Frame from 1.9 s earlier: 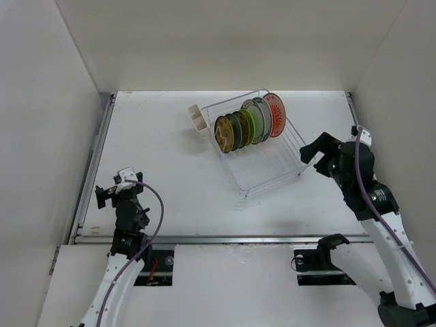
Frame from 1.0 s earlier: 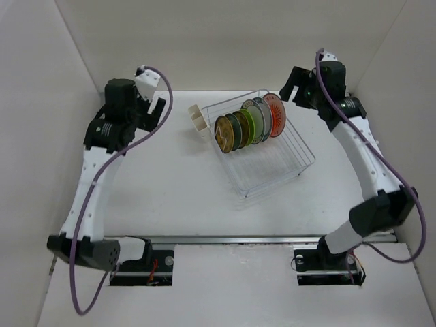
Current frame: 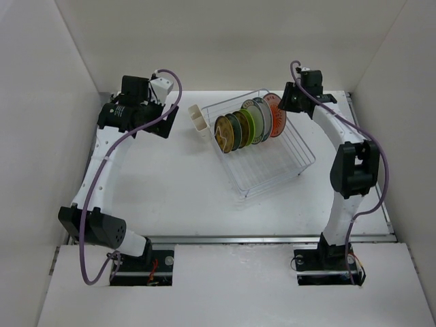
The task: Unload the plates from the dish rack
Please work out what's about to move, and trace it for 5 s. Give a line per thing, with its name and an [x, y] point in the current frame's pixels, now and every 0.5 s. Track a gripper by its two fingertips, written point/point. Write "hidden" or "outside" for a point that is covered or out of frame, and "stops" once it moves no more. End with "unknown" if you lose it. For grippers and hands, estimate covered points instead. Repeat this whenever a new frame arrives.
white plate with orange sunburst: [273, 115] [277, 112] [287, 74] [205, 136] [202, 143] [177, 129] [150, 141] [153, 147] [154, 150] stops
orange plate: [266, 121] [266, 121] [266, 121] [266, 121] [266, 121] [266, 121] [266, 121] [266, 121] [267, 119] [272, 113] [270, 96]
robot's left gripper: [141, 118]/[168, 129] [141, 119]/[168, 130] [146, 111]/[174, 121] [170, 130]/[192, 135] [186, 146]/[187, 146] [162, 134]/[163, 134] [138, 148]/[140, 147] [142, 156]/[143, 154] [137, 162]/[144, 156] [127, 155]/[136, 149] [123, 142]/[134, 137]
robot's right gripper: [280, 106]/[285, 107] [287, 102]/[289, 102] [304, 68]/[304, 68] [221, 122]/[221, 122] [216, 127]/[216, 127] [229, 93]/[241, 93] [283, 84]/[294, 87] [274, 110]/[284, 112] [271, 115]/[277, 116] [282, 110]/[283, 110] [311, 83]/[311, 83]

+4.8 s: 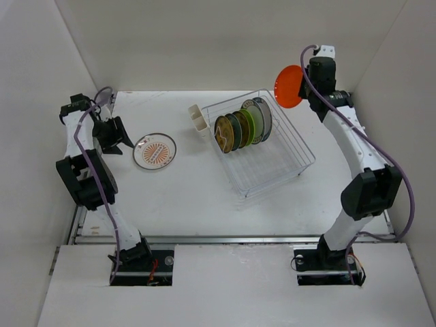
orange plate: [290, 87] [236, 112] [200, 149] [192, 180] [191, 184] [182, 192] [176, 198] stops
robot's left gripper: [124, 152]/[133, 147] [146, 131]/[159, 128] [148, 133]/[162, 131] [126, 130]/[145, 128] [122, 131]/[142, 129] [122, 131]/[142, 129] [122, 131]/[142, 129] [122, 132]/[142, 129] [121, 132]/[141, 129] stops
robot's right gripper: [306, 87]/[306, 87] [269, 89]/[269, 89] [210, 137]/[210, 137] [205, 173]/[205, 173] [202, 173]/[202, 173] [191, 181]/[191, 181] [188, 185]/[189, 184] [189, 183]/[195, 177] [237, 91]/[254, 91] [264, 110]/[272, 111] [269, 113]/[270, 113]

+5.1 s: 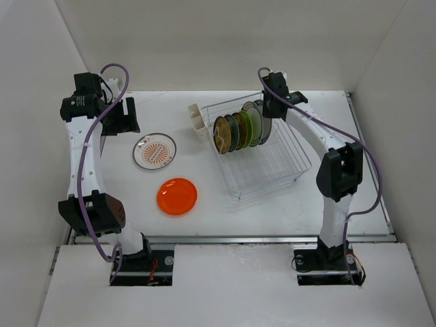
white plate with teal rim: [261, 122] [269, 106] [212, 140] [185, 156] [183, 157] [184, 155] [183, 153] [184, 150] [183, 145] [165, 137] [152, 142]
robot's left gripper: [118, 133]/[139, 130] [123, 132]/[143, 130] [149, 134]/[164, 132] [155, 139]/[166, 138] [152, 134]/[166, 133] [156, 136]/[169, 135] [161, 141]/[169, 141] [166, 142]/[167, 142] [166, 141]/[167, 141] [144, 132]/[144, 132] [137, 145]/[138, 144]
robot's right gripper: [270, 113]/[271, 113] [302, 85]/[302, 85] [223, 110]/[223, 110] [194, 138]/[194, 138] [194, 139]/[194, 139] [196, 136]/[196, 136] [195, 134]/[195, 134] [192, 132]/[192, 132] [189, 126]/[193, 125] [198, 111]/[207, 109] [223, 91]/[237, 87]

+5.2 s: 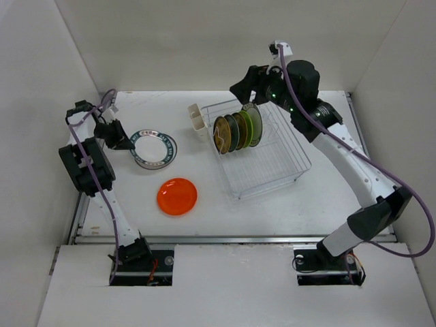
white plate with teal rim: [251, 125] [251, 125] [252, 125] [255, 121] [253, 113] [198, 129] [179, 147] [177, 145] [168, 141] [156, 140] [155, 148]
robot's left gripper: [134, 148]/[135, 147] [130, 156]/[139, 151] [130, 156]/[139, 151] [120, 149]/[132, 145] [121, 150]/[133, 145] [139, 132]/[155, 128] [147, 129]/[161, 131] [162, 138]/[163, 138] [160, 136]/[161, 136] [139, 141]/[140, 140] [139, 147]/[144, 143]
robot's right gripper: [230, 88]/[246, 84] [239, 88]/[258, 88] [258, 105]/[271, 106] [260, 115]/[260, 115] [279, 92]/[279, 92] [221, 100]/[221, 100] [187, 133]/[187, 133] [183, 132]/[183, 132] [179, 129]/[189, 126] [190, 114]/[206, 110] [202, 129]/[218, 126]

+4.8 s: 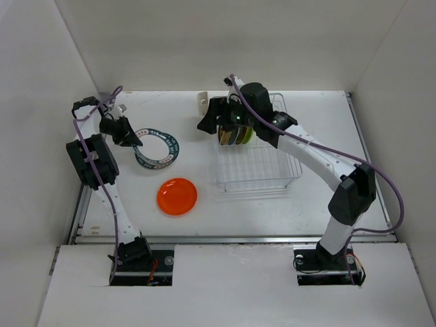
lime green plate: [248, 126] [248, 126] [248, 126] [248, 126] [249, 126] [257, 114] [231, 122] [189, 156] [176, 187] [177, 194] [177, 196]
robot's left gripper: [142, 145]/[143, 144] [134, 153]/[144, 147] [133, 156]/[146, 151] [129, 156]/[144, 151] [121, 146]/[140, 140] [123, 143]/[142, 137] [122, 138]/[141, 131] [116, 136]/[137, 129] [113, 138]/[135, 131] stops
robot's right gripper: [198, 126]/[214, 123] [215, 117]/[236, 116] [247, 108]/[263, 111] [253, 112]/[261, 113] [252, 121]/[256, 121] [258, 116]/[259, 116] [282, 88]/[282, 88] [184, 156]/[185, 156] [178, 178]/[179, 178] [177, 182]/[186, 172] [175, 172]/[186, 161]

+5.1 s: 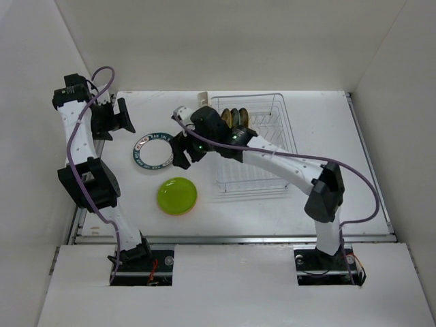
brown and yellow patterned plate: [242, 126] [242, 126] [242, 126] [242, 126] [242, 126] [245, 114] [221, 119] [179, 174] [182, 186] [182, 190] [177, 194]
robot's left gripper: [113, 138]/[135, 131] [113, 139]/[135, 132] [111, 141]/[134, 134] [111, 142]/[134, 135] [111, 143]/[134, 136] [110, 142]/[134, 135] [109, 142]/[133, 135] [105, 143]/[130, 136] stops
robot's right gripper: [174, 163]/[186, 152] [211, 128]/[227, 125] [242, 110]/[254, 112] [245, 118]/[254, 119] [248, 126]/[249, 126] [258, 109]/[259, 109] [218, 118]/[219, 118] [186, 175]/[187, 174] [188, 181]/[188, 180] [186, 187]/[193, 180] [183, 190]/[191, 182]

